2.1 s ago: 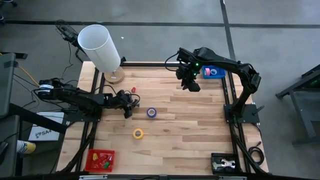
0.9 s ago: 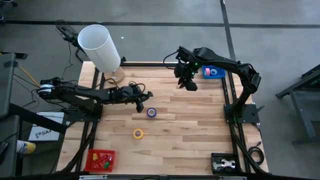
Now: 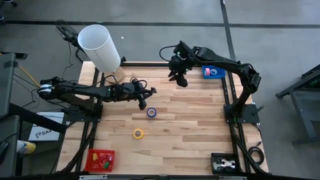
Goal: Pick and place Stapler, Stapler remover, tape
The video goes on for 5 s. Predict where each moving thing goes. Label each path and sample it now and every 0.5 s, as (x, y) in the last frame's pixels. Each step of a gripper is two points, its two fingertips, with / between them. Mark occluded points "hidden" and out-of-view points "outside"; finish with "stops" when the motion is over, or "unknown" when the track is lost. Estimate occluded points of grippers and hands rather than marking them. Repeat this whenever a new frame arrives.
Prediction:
dark purple staple remover: (153, 91) (154, 89) (155, 88) (155, 89) (155, 91) (155, 91) (155, 91) (161, 92) (171, 95) (179, 98) hidden
robot's right gripper: (169, 81)/(169, 77) (166, 80)/(165, 73) (162, 89)/(159, 78) (156, 94)/(154, 84) (156, 95)/(154, 87) (156, 93)/(155, 89) (156, 93)/(155, 90) (160, 92)/(160, 89) (178, 99)/(178, 96) (197, 109)/(197, 106) (213, 131)/(215, 129)

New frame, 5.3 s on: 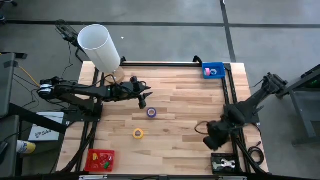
robot's left gripper: (151, 88)/(152, 92) (151, 88)/(152, 92) (151, 88)/(152, 92) (151, 88)/(152, 92) (151, 88)/(152, 92) (150, 85)/(152, 89) (145, 82)/(148, 86) (138, 80)/(141, 82) (131, 84)/(135, 84) (131, 88)/(136, 89) (130, 89)/(136, 91)
robot's right gripper: (217, 148)/(219, 147) (221, 161)/(224, 160) (220, 161)/(223, 160) (219, 162)/(226, 160) (221, 163)/(230, 160) (216, 155)/(224, 152) (207, 135)/(214, 131) (201, 113)/(208, 109) (191, 96)/(197, 91) (189, 90)/(194, 85) (189, 90)/(193, 84)

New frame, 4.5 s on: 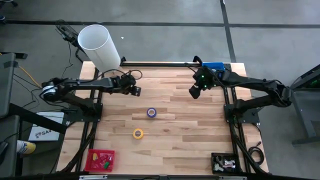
small red stapler: hidden hidden hidden hidden hidden hidden hidden (151, 91) (155, 93) (145, 104) (129, 125)
robot's left gripper: (131, 88)/(136, 89) (130, 89)/(136, 91) (131, 89)/(138, 92) (130, 89)/(137, 92) (131, 90)/(137, 92) (132, 91)/(135, 92) (136, 93)/(138, 94) (153, 91)/(154, 92) (158, 92)/(159, 94) (146, 104)/(146, 106) (129, 126)/(129, 127)
robot's right gripper: (189, 90)/(194, 85) (189, 90)/(193, 84) (189, 89)/(193, 84) (189, 89)/(193, 84) (189, 89)/(193, 84) (189, 89)/(193, 84) (188, 91)/(192, 85) (180, 89)/(182, 82) (177, 86)/(179, 79) stops

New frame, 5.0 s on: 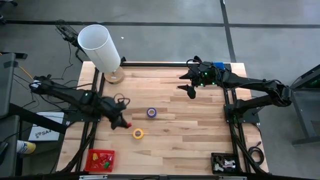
small red stapler: (129, 125) hidden hidden hidden hidden hidden (95, 165) stops
robot's left gripper: (129, 126)/(129, 127) (106, 147)/(107, 148) (99, 160)/(100, 161) (94, 163)/(96, 165) (89, 163)/(90, 165) (92, 160)/(95, 165) (102, 154)/(108, 159) (110, 146)/(116, 150) (118, 138)/(125, 139) (125, 132)/(133, 132) (132, 131)/(138, 132)

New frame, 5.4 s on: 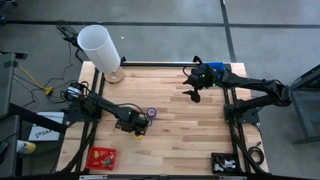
yellow tape roll: (138, 134) (139, 133) (141, 132) hidden (166, 85) (177, 75) (180, 75) (182, 75) (182, 76) (186, 72) (191, 66)
robot's left gripper: (130, 131)/(137, 133) (131, 133)/(134, 134) (137, 131)/(138, 131) (151, 107)/(152, 108) (162, 83)/(163, 84) (175, 71)/(176, 72) (178, 69)/(179, 71) (179, 69)/(180, 70) (180, 70)/(181, 71) (179, 68)/(182, 73) (169, 64)/(174, 73)
robot's right gripper: (182, 93)/(182, 84) (182, 93)/(183, 85) (182, 93)/(183, 85) (182, 93)/(182, 84) (184, 94)/(182, 85) (182, 89)/(181, 79) (181, 86)/(180, 76) (181, 84)/(180, 79) (181, 83)/(181, 82) (181, 80)/(181, 79) (183, 74)/(183, 73)

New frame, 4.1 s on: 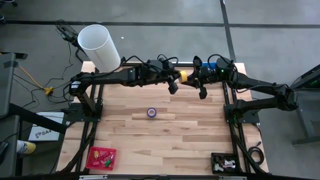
yellow tape roll: (182, 76) (187, 71) (192, 65) hidden hidden (215, 64) (215, 67) (215, 68) (211, 70) stops
robot's left gripper: (181, 71)/(181, 72) (179, 67)/(182, 74) (166, 64)/(170, 73) (159, 64)/(164, 72) (154, 67)/(158, 75) (148, 68)/(152, 77) (148, 68)/(151, 77) (148, 68)/(151, 77) (147, 68)/(152, 77) (146, 69)/(151, 77) (142, 72)/(147, 80)
robot's right gripper: (181, 83)/(181, 82) (181, 80)/(181, 78) (184, 72)/(184, 71) (197, 65)/(198, 64) (204, 65)/(205, 64) (211, 66)/(212, 65) (211, 68)/(212, 68) (210, 68)/(213, 68) (208, 69)/(212, 68) (205, 67)/(209, 66) (203, 60)/(207, 59)

